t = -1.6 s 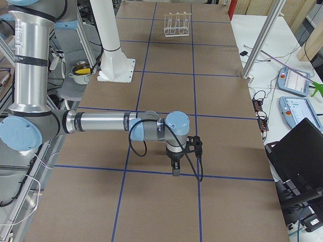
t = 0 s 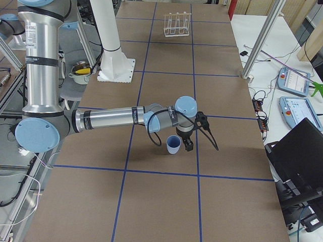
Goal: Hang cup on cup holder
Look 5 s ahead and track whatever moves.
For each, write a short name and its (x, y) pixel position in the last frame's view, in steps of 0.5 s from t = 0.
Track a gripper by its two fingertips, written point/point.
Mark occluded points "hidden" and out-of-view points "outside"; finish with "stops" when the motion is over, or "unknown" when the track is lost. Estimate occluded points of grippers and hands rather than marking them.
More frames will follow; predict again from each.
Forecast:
light blue cup: (174, 145) (173, 145) (173, 145) (174, 143) (177, 134) (183, 117) (189, 100) (192, 91) hidden hidden hidden
robot's left gripper: outside outside outside outside outside outside outside/(189, 0) (193, 7)/(189, 8) (188, 14)/(185, 11) (179, 19)/(178, 13) (171, 23)/(170, 14)
robot's right gripper: (179, 134)/(186, 149) (175, 140)/(181, 154) (174, 145)/(180, 159) (177, 147)/(179, 151) (181, 140)/(182, 140) (190, 125)/(191, 125) (195, 102)/(195, 103) (195, 84)/(196, 85) (193, 67)/(193, 68) (187, 56)/(187, 57) (178, 46)/(178, 47)

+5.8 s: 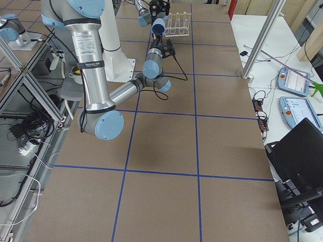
light blue cup: (158, 27) (152, 29) (151, 28) (151, 27) (151, 26) (151, 26) (151, 26) (151, 26) (151, 26) (151, 26) (156, 24)
robot's left gripper: (152, 26)/(152, 13) (151, 26)/(152, 13) (153, 29)/(154, 16) (153, 30)/(154, 17) (152, 30)/(153, 18) (151, 30)/(152, 18) (151, 30)/(152, 19) (151, 30)/(152, 20) (151, 29)/(152, 20) (151, 28)/(152, 18) (157, 27)/(157, 18)
robot's right gripper: (161, 35)/(161, 36) (155, 37)/(155, 38) (153, 36)/(153, 36) (152, 35)/(152, 36) (152, 34)/(152, 35) (152, 35)/(152, 35) (152, 35)/(153, 35) (152, 31)/(154, 35) (151, 32)/(157, 44) (163, 50)/(168, 63) (184, 78)/(186, 92)

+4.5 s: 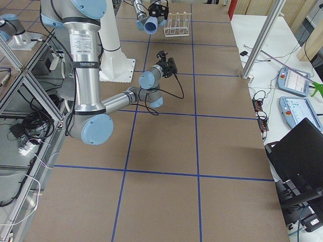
light blue cup: (151, 26) (157, 24) (163, 22) (169, 20) (171, 17) (172, 13) (174, 9) (180, 8) (187, 9) (189, 11) (189, 13)
robot's left gripper: (151, 28)/(152, 18) (158, 27)/(158, 18) (165, 29)/(164, 21) (169, 20)/(167, 16) (173, 11)/(171, 12) (172, 7)/(170, 10) (174, 5)/(171, 9) (179, 4)/(177, 8) (188, 6)/(186, 10) (190, 8)/(188, 11) (190, 10)/(188, 13)
robot's right gripper: (165, 52)/(170, 65) (185, 80)/(188, 95) (193, 110)/(195, 126) (192, 134)/(194, 150) (186, 147)/(188, 163) (180, 151)/(184, 167) (179, 148)/(182, 165) (176, 151)/(179, 168) stops

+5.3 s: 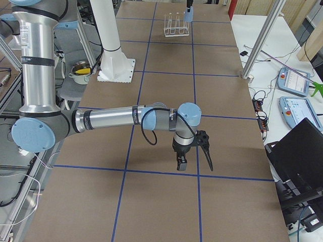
light blue cup: (188, 14) (189, 14) (189, 13) (188, 15) (188, 18) (187, 21) (187, 24) stops
robot's left gripper: (189, 11)/(187, 14) (188, 11)/(187, 14) (189, 10)/(188, 13) (188, 12)/(186, 15) (188, 15)/(186, 18) (188, 19)/(187, 23) (189, 20)/(187, 24) (190, 17)/(188, 22) (194, 5)/(191, 10) outside outside/(179, 0)

